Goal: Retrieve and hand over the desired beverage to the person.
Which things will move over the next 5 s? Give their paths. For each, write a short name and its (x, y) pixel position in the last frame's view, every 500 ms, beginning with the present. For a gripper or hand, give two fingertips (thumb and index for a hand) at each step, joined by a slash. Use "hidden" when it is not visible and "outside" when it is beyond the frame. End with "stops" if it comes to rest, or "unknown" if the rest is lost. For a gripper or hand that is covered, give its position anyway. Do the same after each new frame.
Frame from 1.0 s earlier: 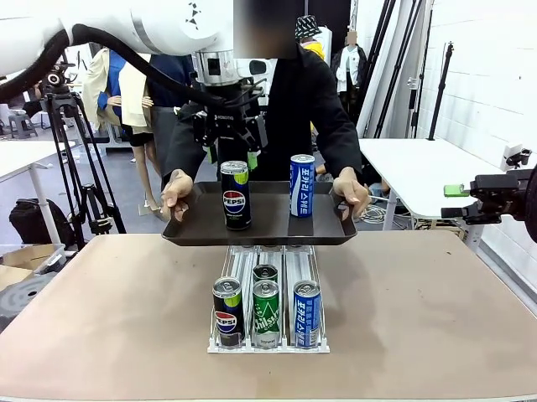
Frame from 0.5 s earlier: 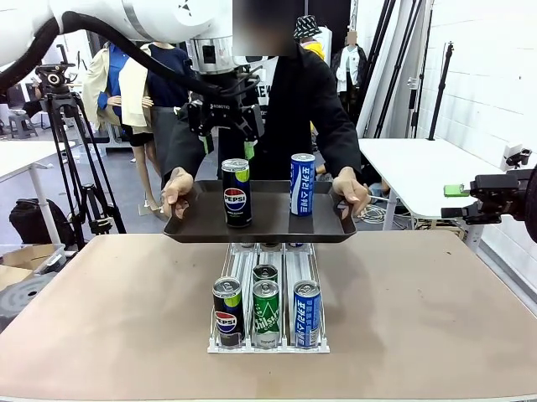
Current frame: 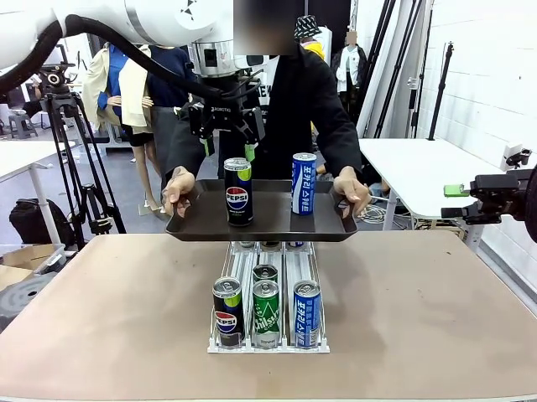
black serving tray: (262, 210) (263, 210) (263, 211) (263, 208) (269, 195) (300, 164) (346, 143) (382, 143) (403, 152) (424, 161) (433, 164)
black Pepsi can: (238, 192) (240, 192) (240, 192) (240, 189) (247, 176) (283, 145) (339, 128) (382, 131) (409, 141) (436, 151) (447, 155)
blue Pocari Sweat can: (304, 183) (305, 184) (305, 184) (305, 181) (307, 170) (329, 143) (363, 124) (388, 126) (403, 135) (418, 145) (424, 149)
hand on the left: (173, 201)/(169, 214) (175, 201)/(171, 214) (175, 201)/(171, 214) (176, 198)/(172, 212) (185, 185)/(183, 200) (231, 153)/(231, 170) (301, 138)/(301, 151) (358, 142)/(358, 153) (396, 152)/(398, 161) (434, 162)/(439, 170) (408, 181)/(408, 190)
hand on the right: (353, 200)/(362, 210) (355, 200)/(363, 210) (355, 201)/(364, 210) (355, 198)/(362, 207) (356, 186)/(361, 195) (368, 154)/(371, 164) (389, 131)/(390, 140) outside outside outside outside
robot's left gripper: (248, 159)/(212, 154) (248, 159)/(212, 154) (248, 159)/(212, 154) (239, 146)/(201, 147) (183, 128)/(150, 147) (129, 130)/(106, 159) (89, 156)/(80, 186) (88, 194)/(87, 224) (63, 195)/(70, 227) (62, 189)/(69, 221) (62, 190)/(69, 222)

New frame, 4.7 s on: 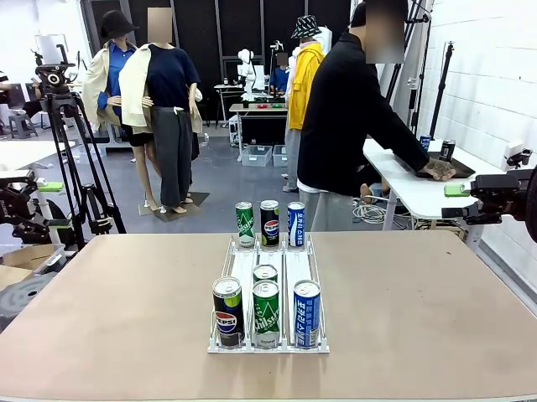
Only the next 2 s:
hand on the left: (449, 166)/(455, 173) (381, 191)/(377, 200) (332, 206)/(325, 214) (332, 208)/(325, 216) (343, 209)/(336, 217)

